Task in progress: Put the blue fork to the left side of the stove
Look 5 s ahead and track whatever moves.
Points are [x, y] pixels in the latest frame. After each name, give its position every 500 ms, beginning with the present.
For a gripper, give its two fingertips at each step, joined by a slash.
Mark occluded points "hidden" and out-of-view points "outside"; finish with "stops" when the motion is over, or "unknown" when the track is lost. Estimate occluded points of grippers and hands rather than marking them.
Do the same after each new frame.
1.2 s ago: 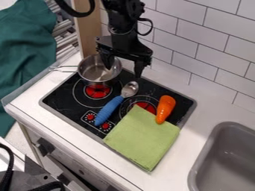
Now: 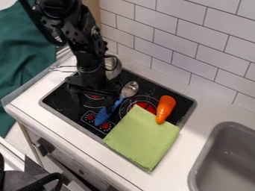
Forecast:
blue-handled metal spoon: [116, 103] [116, 103] [116, 103] [116, 103] [122, 102] [119, 86] [116, 70] [86, 71] [39, 83] [28, 90] [30, 95]
black robot gripper: [78, 105]/[109, 114] [76, 106]/[108, 116] [83, 108]/[114, 117] [93, 114]/[121, 124] [103, 110]/[121, 116] [99, 96]/[116, 103] [94, 82]/[110, 89] [66, 84]/[82, 90] [22, 95]/[39, 98] [10, 99]/[26, 105] [12, 102]/[27, 109]

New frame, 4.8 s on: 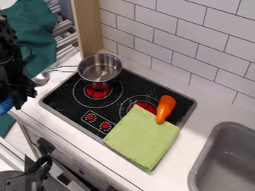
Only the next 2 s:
blue-handled metal spoon: [22, 94] [44, 96] [60, 94] [61, 95] [61, 96]
black robot gripper: [3, 102]/[18, 109] [25, 101]/[39, 109] [43, 105]/[58, 111] [47, 98]/[65, 104] [50, 92]/[72, 98]

